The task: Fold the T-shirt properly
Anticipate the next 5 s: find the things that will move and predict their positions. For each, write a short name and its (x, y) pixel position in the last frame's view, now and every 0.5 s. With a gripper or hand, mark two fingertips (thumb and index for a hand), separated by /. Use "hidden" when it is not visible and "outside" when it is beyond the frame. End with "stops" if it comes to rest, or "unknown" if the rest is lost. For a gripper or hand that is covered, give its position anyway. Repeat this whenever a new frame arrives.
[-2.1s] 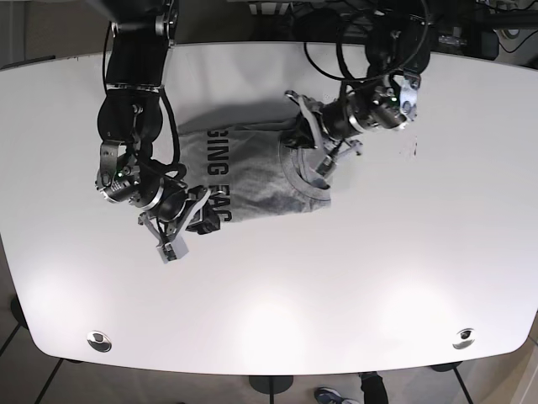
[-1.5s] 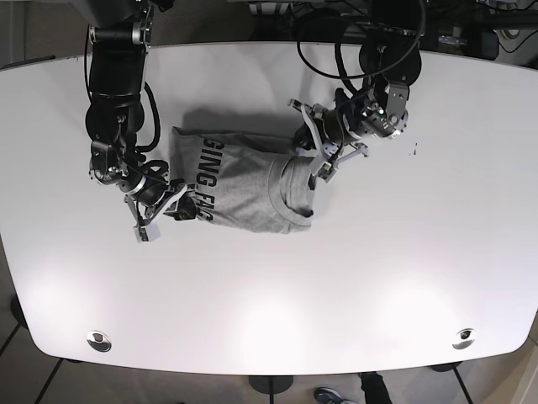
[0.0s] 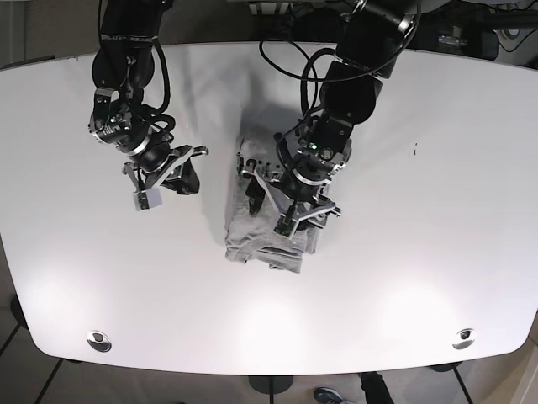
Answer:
grey T-shirt with black lettering: (277, 205) (399, 215) (532, 133) (532, 133) (532, 133) (531, 136) (503, 337) (493, 394) hidden hidden hidden
dark blue T-shirt: hidden hidden (315, 391) (316, 264) (316, 264) (316, 264) (315, 262) (309, 243) (288, 211) (268, 226) (273, 272)
human hand: outside outside outside (452, 390)/(459, 384) (525, 259)/(535, 252) (528, 217)/(532, 204) (507, 323)/(534, 305) outside outside outside outside
robot's left gripper: (294, 241)/(261, 226) (410, 216)/(382, 205) outside (521, 205)/(492, 190) (424, 223)/(390, 212) (420, 214)/(386, 203) (422, 211)/(388, 200) (433, 211)/(399, 203) (441, 225)/(407, 219) (422, 228)/(388, 222) (349, 194)/(319, 173)
robot's right gripper: (193, 192)/(188, 192) (188, 198)/(183, 199) (182, 205)/(177, 206) (190, 192)/(185, 194) (219, 212)/(195, 220) (236, 255)/(214, 259) (278, 253)/(255, 254) (263, 187)/(260, 189) (198, 144)/(195, 146) (129, 272)/(125, 273) outside

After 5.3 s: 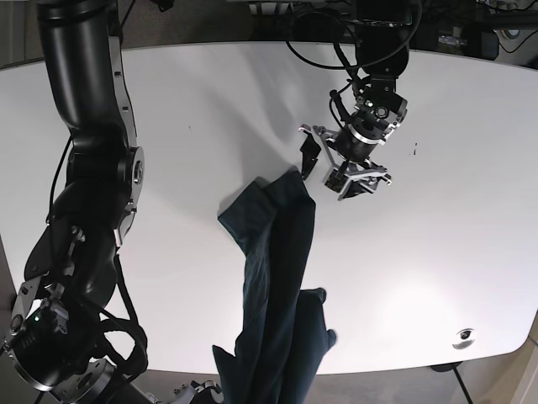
dark blue T-shirt: (276, 299) (255, 301) (253, 304) (250, 306) (263, 307) (311, 326) (331, 338) (306, 248) (293, 190) (298, 178) (300, 176)
robot's left gripper: (340, 204)/(308, 186) (313, 191)/(280, 171) (318, 205)/(286, 195) (282, 212)/(259, 203) (317, 217)/(315, 217) (492, 309)/(490, 308) (512, 308)/(511, 307) (477, 183)/(475, 182) (481, 128)/(480, 128) (500, 152)/(469, 146) (506, 167)/(475, 161)
robot's right gripper: outside outside outside outside outside outside (167, 364)/(164, 364) (151, 200)/(149, 200) (144, 130)/(141, 130) (154, 162)/(122, 164) (171, 188)/(140, 191)

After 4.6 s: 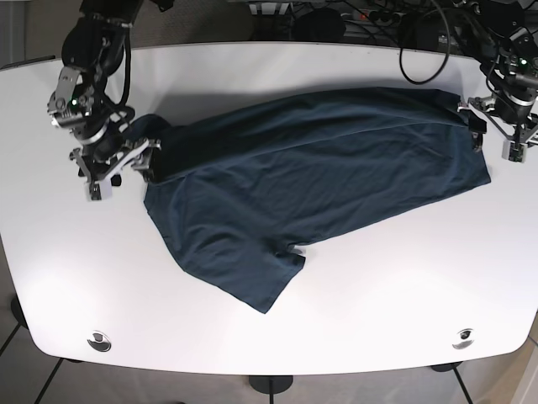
dark blue T-shirt: (299, 176) (301, 176) (302, 177) (303, 178) (305, 182) (304, 188) (302, 240) (303, 339) (305, 345) (299, 260) (294, 174)
robot's left gripper: (508, 160)/(477, 153) (507, 169)/(476, 163) (495, 175)/(464, 167) (502, 171)/(464, 176) (488, 160)/(458, 166) (463, 186)/(462, 186) (482, 294)/(480, 294) outside (480, 328)/(479, 328) (481, 175)/(479, 175) (476, 103)/(475, 103)
robot's right gripper: (152, 179)/(120, 181) (173, 195)/(142, 198) (173, 240)/(149, 236) (177, 234)/(174, 234) (177, 234)/(174, 233) (168, 233)/(165, 232) (150, 304)/(147, 304) outside (133, 302)/(129, 302) (128, 169)/(125, 169) (135, 107)/(132, 107)

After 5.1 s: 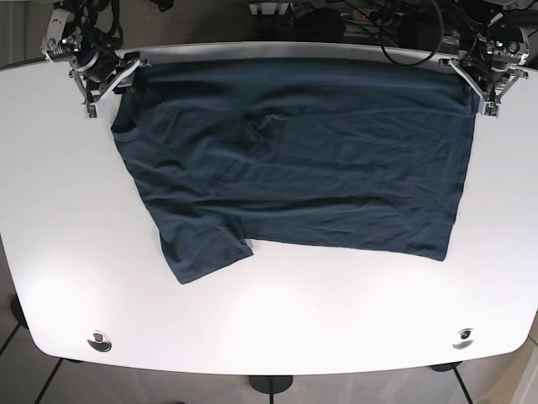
dark blue T-shirt: (293, 157) (293, 157) (293, 157) (292, 156) (292, 153) (294, 146) (302, 244) (347, 321) (382, 303) (394, 254) (394, 248)
robot's left gripper: (480, 97)/(470, 95) (512, 168)/(481, 164) (505, 208)/(477, 209) (469, 217)/(445, 220) (446, 214)/(437, 214) (453, 192)/(453, 192) (467, 308)/(466, 308) (482, 391)/(482, 391) (504, 310)/(503, 310) (518, 184)/(487, 179) (416, 284)/(388, 283)
robot's right gripper: (140, 93)/(126, 94) (135, 163)/(106, 163) (145, 162)/(122, 157) (135, 160)/(133, 159) (134, 159)/(132, 159) (133, 159)/(131, 159) (135, 270)/(133, 270) outside (157, 310)/(155, 310) (175, 259)/(173, 259) (179, 260)/(176, 261)

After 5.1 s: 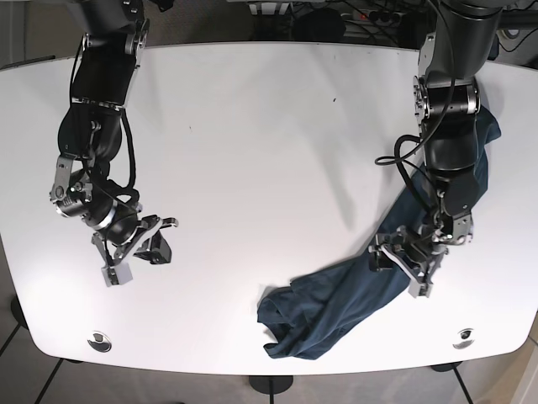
dark blue T-shirt: (393, 249) (370, 221) (345, 189) (331, 172) (329, 171) (327, 170) (324, 171) (319, 173) (314, 175) (301, 226) (300, 229)
robot's left gripper: (404, 277)/(377, 275) (374, 260)/(372, 259) (307, 158)/(305, 156) (360, 192)/(336, 179) (454, 229)/(430, 228) (502, 140)/(488, 150) (508, 89)/(488, 92) (489, 88)/(469, 91) (472, 114)/(469, 114) (501, 267)/(499, 267) outside
robot's right gripper: (167, 259)/(165, 259) (161, 258)/(159, 258) (161, 245)/(159, 245) (180, 201)/(155, 200) (197, 203)/(178, 200) (183, 199)/(181, 198) (177, 199)/(175, 198) (177, 199)/(175, 198) (163, 203)/(160, 202) (118, 254)/(115, 254) outside

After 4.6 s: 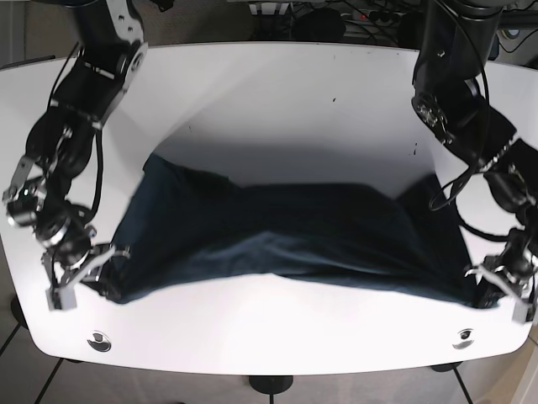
dark blue T-shirt: (298, 236) (300, 227) (302, 218) (303, 200) (303, 180) (304, 178) (304, 178) (306, 177) (309, 171) (284, 171) (281, 267)
robot's left gripper: (488, 304)/(487, 304) outside (500, 253)/(499, 253) (493, 148)/(492, 148) (497, 140)/(495, 140) (497, 138)/(495, 138) (492, 139)/(491, 139) (492, 140)/(491, 140) (504, 160)/(502, 160) (445, 215)/(443, 215) (425, 370)/(423, 369)
robot's right gripper: (116, 288)/(113, 288) outside (117, 235)/(114, 235) (122, 148)/(120, 148) (125, 130)/(121, 130) (164, 190)/(129, 192) (216, 255)/(184, 257) (235, 236)/(224, 237) (180, 227)/(176, 228) (151, 183)/(147, 183) (139, 333)/(135, 333)

